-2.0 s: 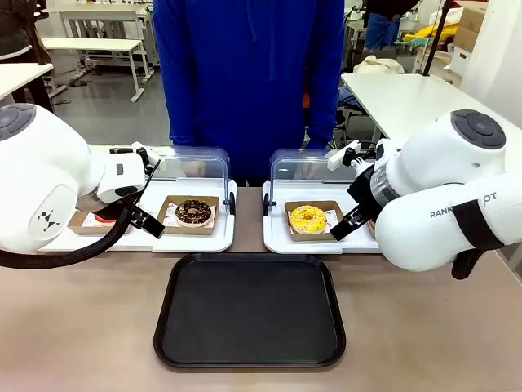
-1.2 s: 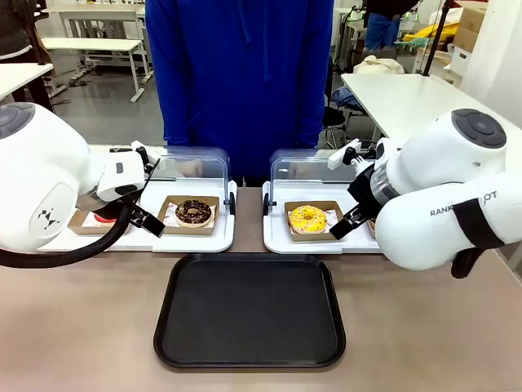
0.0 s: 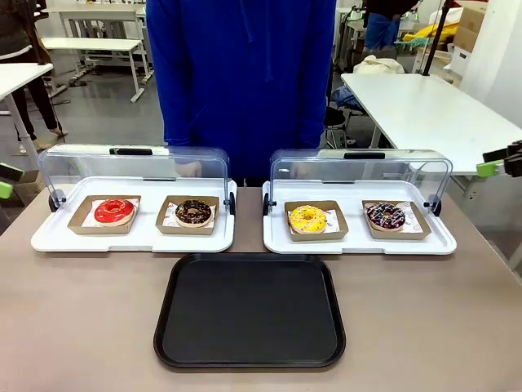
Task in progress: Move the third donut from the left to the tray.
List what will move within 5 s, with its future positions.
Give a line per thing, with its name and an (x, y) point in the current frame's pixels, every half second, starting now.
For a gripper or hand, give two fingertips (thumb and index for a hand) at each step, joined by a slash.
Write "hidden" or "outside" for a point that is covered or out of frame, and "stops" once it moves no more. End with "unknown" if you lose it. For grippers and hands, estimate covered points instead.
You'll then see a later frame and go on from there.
robot's left gripper: (13, 195)/(24, 178) outside/(8, 171) (13, 188)/(21, 168) stops
robot's right gripper: (486, 160)/(479, 169) (507, 164)/(508, 173) (510, 164)/(512, 172) (511, 167)/(514, 175) stops

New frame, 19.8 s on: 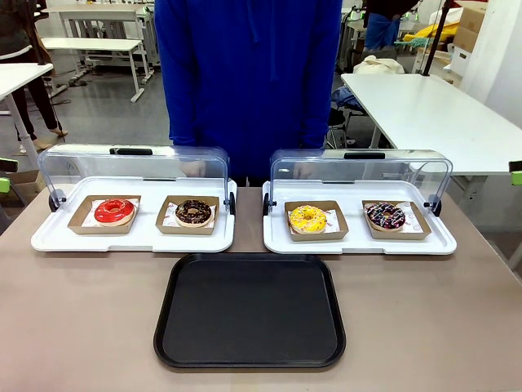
hand on the left: (203, 173)/(197, 180) (203, 173)/(197, 180) (203, 173)/(197, 180) (203, 173)/(197, 180) (203, 173)/(197, 180) (203, 173)/(197, 180) (203, 173)/(196, 180) (201, 173)/(195, 180) (198, 173)/(192, 180) (188, 174)/(181, 181) (182, 175)/(176, 182)
hand on the right: (296, 174)/(302, 181) (296, 174)/(302, 181) (296, 174)/(302, 181) (296, 174)/(302, 181) (296, 174)/(302, 181) (296, 174)/(302, 181) (301, 151)/(301, 161) (306, 133)/(306, 150) (306, 136)/(312, 154) stops

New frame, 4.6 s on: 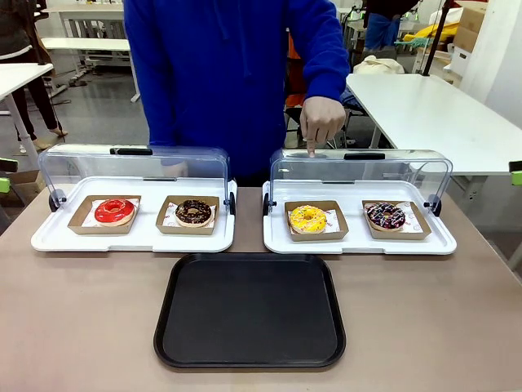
robot's right gripper: (512, 168)/(515, 176) (512, 168)/(515, 176) (512, 168)/(515, 176) (501, 167)/(500, 179) (433, 161)/(424, 186) (365, 184)/(357, 217) (352, 202)/(345, 236) (352, 203)/(345, 237) (347, 214)/(346, 248) (345, 210)/(347, 244) (339, 203)/(343, 236)

